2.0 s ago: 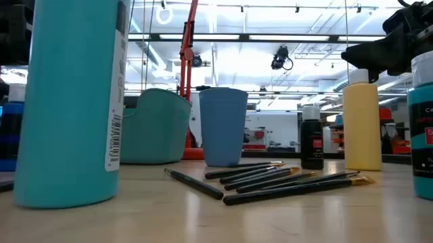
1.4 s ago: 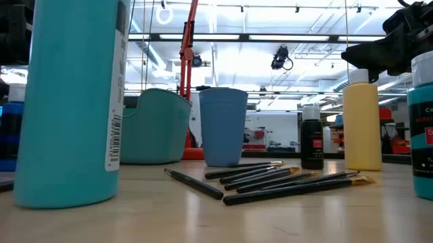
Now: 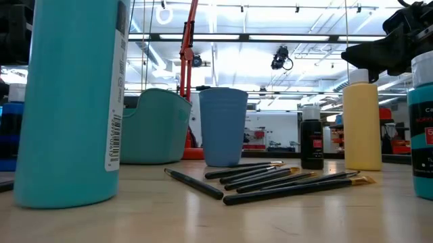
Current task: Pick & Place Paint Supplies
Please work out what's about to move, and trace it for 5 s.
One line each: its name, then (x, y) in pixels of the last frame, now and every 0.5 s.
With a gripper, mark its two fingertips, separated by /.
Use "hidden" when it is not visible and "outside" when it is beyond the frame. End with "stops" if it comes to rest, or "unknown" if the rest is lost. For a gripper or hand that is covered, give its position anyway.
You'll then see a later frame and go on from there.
robot's left gripper: (113, 49)/(109, 46) (113, 49)/(109, 46) (113, 49)/(109, 46) (113, 39)/(110, 35) (112, 22)/(105, 12) outside (113, 31)/(104, 13) (58, 85)/(57, 67) (35, 108)/(32, 97) (21, 99)/(17, 93) (27, 107)/(21, 104)
robot's right gripper: (345, 52)/(341, 56) (345, 52)/(341, 56) (345, 52)/(341, 56) (346, 37)/(342, 41) (349, 15)/(345, 20) (347, 17)/(342, 22) (345, 4)/(333, 20) (335, 17)/(325, 30) (335, 17)/(325, 30) (333, 21)/(324, 33) (333, 21)/(324, 34)

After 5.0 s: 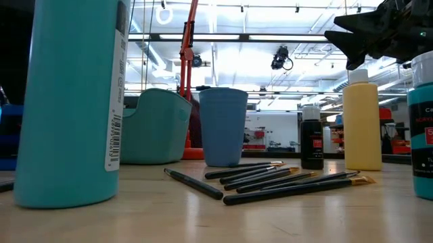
robot's left gripper: (27, 107)/(21, 104) (33, 108)/(25, 104) (32, 107)/(26, 105) (36, 92)/(29, 88) (85, 36)/(84, 32) (109, 56)/(110, 55) (109, 83)/(109, 83) (102, 111)/(102, 111) (100, 117)/(101, 118) (98, 116)/(98, 117) (113, 86)/(114, 86)

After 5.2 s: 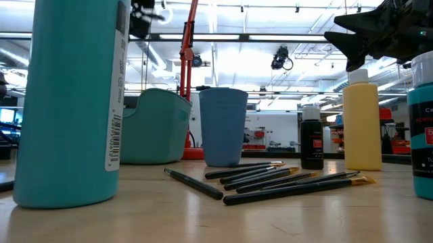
robot's left gripper: (117, 72)/(119, 70) (99, 49)/(99, 43) (1, 40)/outside outside outside outside outside outside outside outside (37, 39)/(24, 34)

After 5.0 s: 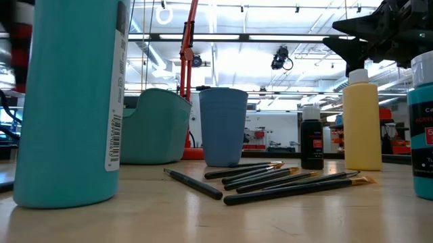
robot's left gripper: (37, 39)/(24, 34) (102, 47)/(98, 45) (90, 80)/(87, 79) (79, 105)/(76, 105) (77, 117)/(75, 117) (76, 121)/(75, 121) (76, 120)/(75, 122) (84, 99)/(85, 100) (96, 76)/(98, 72) (81, 52)/(81, 35) (54, 49)/(27, 18)
robot's right gripper: (332, 26)/(322, 41) (331, 27)/(322, 41) (331, 27)/(322, 41) (328, 31)/(321, 45) (328, 31)/(321, 45) (328, 30)/(321, 44) (330, 27)/(322, 43) (327, 25)/(320, 43) (325, 28)/(320, 46) (325, 30)/(320, 47) (324, 31)/(320, 48)

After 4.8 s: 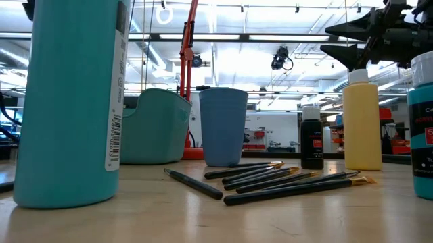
green paint bottle: hidden hidden hidden hidden hidden hidden (6, 86) (30, 63) hidden hidden hidden
robot's left gripper: (67, 44)/(59, 19) (33, 59)/outside (9, 61)/outside (13, 70)/outside outside outside (2, 91)/outside (53, 53)/(52, 45) (70, 55)/(73, 52) (56, 89)/(59, 88) (56, 113)/(60, 114)

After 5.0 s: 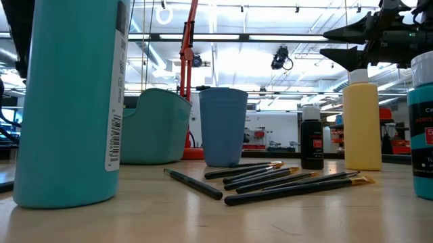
mint green plastic basket: (125, 126) (115, 126) (115, 126) (108, 125) stops
robot's left gripper: (56, 113)/(60, 114) (57, 118)/(62, 120) (57, 118)/(60, 120) (52, 120)/(55, 122) (49, 98)/(53, 99) (68, 72)/(74, 70) (148, 20)/(148, 9) (186, 32)/(184, 23) (208, 33)/(206, 22) stops
robot's right gripper: (323, 35)/(319, 51) (323, 35)/(319, 51) (323, 35)/(319, 51) (323, 35)/(319, 51) (323, 35)/(319, 51) (323, 35)/(319, 51) (322, 37)/(320, 51) (323, 32)/(321, 43) outside (302, 28)/(293, 39) (312, 107)/(300, 111)

